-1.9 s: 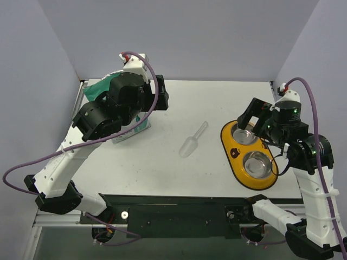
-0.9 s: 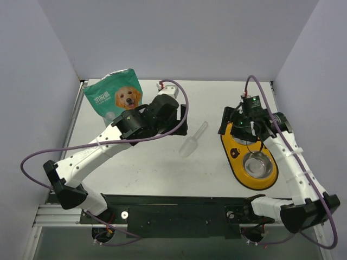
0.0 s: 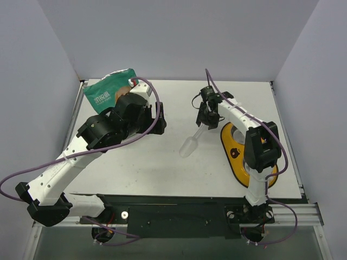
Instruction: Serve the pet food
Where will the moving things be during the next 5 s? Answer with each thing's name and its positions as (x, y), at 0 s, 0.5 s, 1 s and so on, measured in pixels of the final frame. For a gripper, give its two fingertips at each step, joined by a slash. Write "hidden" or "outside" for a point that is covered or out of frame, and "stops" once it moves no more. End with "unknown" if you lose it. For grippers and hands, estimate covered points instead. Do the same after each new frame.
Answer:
clear plastic scoop: (192, 142) (192, 142) (190, 147) (183, 157) (182, 159) (182, 159) (182, 159) (219, 171) stops
robot's left gripper: (145, 121)/(166, 124) (144, 115)/(164, 121) (141, 114)/(162, 121) (141, 113)/(161, 116) (131, 110)/(151, 108) (121, 107)/(142, 103) (124, 106)/(145, 104) (124, 105)/(145, 103) (126, 106)/(147, 104) (124, 107)/(144, 104) (126, 112)/(146, 107)
robot's right gripper: (200, 126)/(207, 128) (203, 129)/(207, 130) (203, 133)/(203, 133) (194, 145)/(197, 147) (191, 149)/(200, 149) (182, 133)/(188, 131) (187, 137)/(192, 136) (200, 154)/(206, 153) (196, 149)/(202, 149) (183, 154)/(188, 152) (202, 148)/(212, 147)

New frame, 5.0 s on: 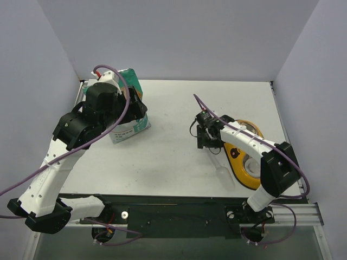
green dog food bag: (119, 105) (119, 105) (119, 105) (119, 105) (119, 105) (119, 105) (119, 105) (121, 105) (122, 105) (126, 108) (135, 113)
clear plastic scoop: (222, 172) (222, 173) (206, 172) stops
robot's left gripper: (126, 113)/(146, 107) (127, 113)/(146, 108) (125, 112)/(145, 107) (117, 98)/(138, 93) (89, 102)/(107, 92) (85, 113)/(105, 104) (90, 103)/(109, 100) (98, 103)/(111, 100) (105, 101)/(105, 101) (111, 106)/(111, 106) (127, 115)/(127, 115)
robot's right gripper: (203, 148)/(213, 147) (207, 154)/(210, 153) (187, 152)/(187, 152) (185, 155)/(186, 153) (180, 158)/(192, 150) (185, 164)/(197, 158) (192, 169)/(204, 162) (193, 170)/(205, 163) (193, 170)/(205, 164) (182, 150)/(194, 150) (162, 129)/(173, 131)

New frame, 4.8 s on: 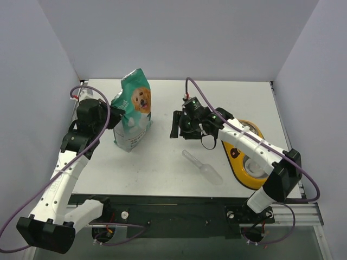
green dog food bag: (133, 110) (138, 116) (139, 117) (138, 117) (138, 117) (138, 117) (138, 117) (140, 118) (142, 120) stops
robot's left gripper: (124, 111)/(124, 111) (130, 118)/(130, 118) (131, 125)/(136, 120) (112, 99)/(120, 95) (116, 97)/(124, 92) (118, 95)/(122, 93) (124, 96)/(127, 95) (134, 98)/(134, 98) (141, 101)/(141, 101) (144, 103)/(144, 103) (145, 104)/(145, 104)
robot's right gripper: (172, 137)/(183, 137) (153, 123)/(163, 125) (149, 116)/(157, 118) (147, 112)/(154, 114) (149, 115)/(153, 117) (149, 116)/(153, 117) (149, 116)/(153, 117) (148, 112)/(153, 115) (147, 96)/(155, 103) stops

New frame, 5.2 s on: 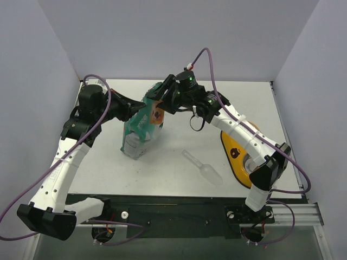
robot's left gripper: (145, 104)/(145, 104) (144, 104)/(144, 104) (144, 105)/(144, 105) (143, 107)/(144, 106) (140, 105)/(145, 100) (148, 104)/(148, 104) (142, 99)/(142, 99) stops
robot's right gripper: (149, 97)/(156, 104) (146, 96)/(154, 103) (146, 98)/(150, 102) (147, 100)/(147, 100) (150, 102)/(150, 102) (153, 104)/(153, 104) (186, 127)/(192, 129) (150, 118)/(157, 121) (157, 95)/(165, 101) (149, 92)/(156, 97) (148, 97)/(154, 100)

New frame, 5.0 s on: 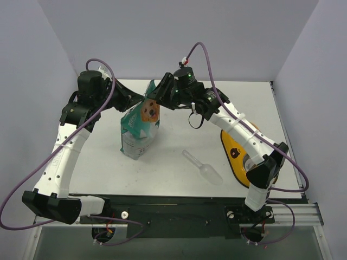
robot's left gripper: (143, 97)/(143, 97) (146, 98)/(146, 98) (146, 98)/(146, 98) (145, 101)/(145, 101) (144, 103)/(144, 103) (143, 102)/(143, 102) (136, 95)/(136, 94) (144, 103)/(149, 100) (143, 103)/(145, 102) (144, 103)/(144, 103) (140, 101)/(142, 99)
robot's right gripper: (149, 97)/(155, 101) (151, 93)/(158, 96) (152, 95)/(155, 97) (152, 95)/(155, 97) (149, 95)/(153, 97) (150, 98)/(150, 98) (151, 99)/(151, 99) (148, 96)/(148, 96) stops

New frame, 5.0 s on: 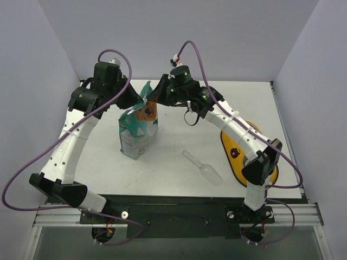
robot's left gripper: (140, 101)/(142, 100) (144, 102)/(145, 101) (142, 96)/(142, 96) (136, 90)/(136, 90) (137, 94)/(144, 91) (141, 100)/(142, 100) (147, 101)/(147, 101) (140, 105)/(146, 103) (134, 99)/(134, 99) (122, 99)/(124, 99) (120, 102)/(129, 101)
robot's right gripper: (147, 98)/(147, 98) (147, 99)/(147, 99) (146, 97)/(146, 97) (153, 103)/(153, 103) (150, 101)/(150, 101) (150, 101)/(150, 101) (149, 104)/(152, 104) (150, 105)/(150, 105) (152, 107)/(152, 107) (148, 105)/(148, 105) (149, 106)/(149, 106)

